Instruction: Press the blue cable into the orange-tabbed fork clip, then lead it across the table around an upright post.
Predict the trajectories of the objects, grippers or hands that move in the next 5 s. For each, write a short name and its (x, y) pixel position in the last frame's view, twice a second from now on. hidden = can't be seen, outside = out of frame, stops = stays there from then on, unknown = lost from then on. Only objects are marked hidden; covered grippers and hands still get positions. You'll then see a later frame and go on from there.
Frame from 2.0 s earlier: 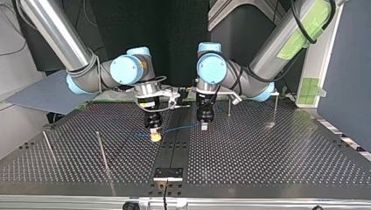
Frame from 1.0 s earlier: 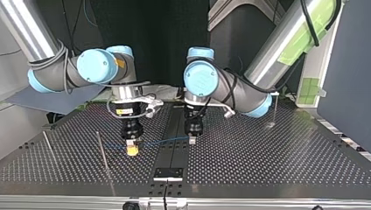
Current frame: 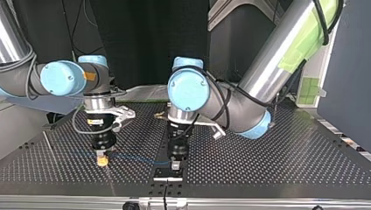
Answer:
blue cable: (164, 162) (155, 166) (146, 166) (137, 160) (134, 154) (138, 150) (142, 146) (144, 143) (144, 142) stops
robot's left gripper: (175, 168) (164, 174) (151, 173) (137, 163) (137, 157) (138, 150) (142, 150) (147, 146) (144, 145) (138, 147) (137, 147)
robot's right gripper: (106, 158) (90, 163) (70, 166) (57, 166) (52, 160) (54, 155) (68, 144) (79, 134) (86, 128) (95, 117) (97, 110)

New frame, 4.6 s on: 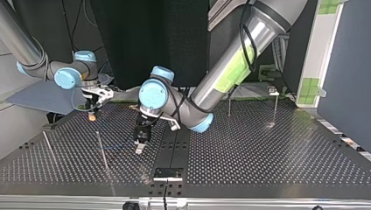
robot's left gripper: (137, 148) (137, 147) (136, 142) (136, 141) (137, 142) (138, 142) (138, 142) (138, 142) (138, 141) (141, 137) (142, 139)
robot's right gripper: (95, 116) (97, 109) (93, 104) (92, 99) (93, 91) (93, 87) (93, 82) (90, 88) stops

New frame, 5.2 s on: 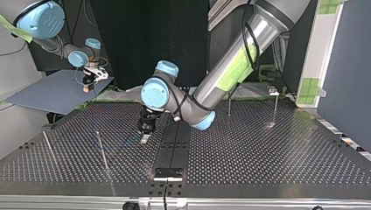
blue cable: (146, 136) (149, 129) stops
robot's left gripper: (142, 137) (150, 124) (151, 120) (140, 119) (121, 119) (109, 123) (116, 125) (114, 126) (119, 125) (126, 127) (130, 129)

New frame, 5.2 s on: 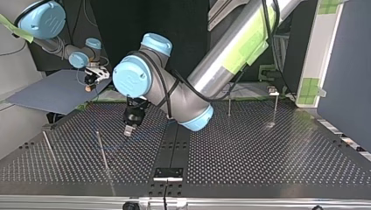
robot's left gripper: (130, 129) (133, 126) (137, 129) (136, 128) (141, 118) (147, 109) (152, 101) (159, 91) (165, 82) (174, 69) (183, 58)

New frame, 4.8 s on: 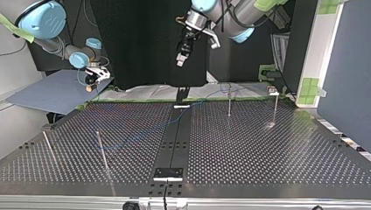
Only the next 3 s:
robot's left gripper: (180, 62) (188, 54) (199, 49) (202, 47) stops

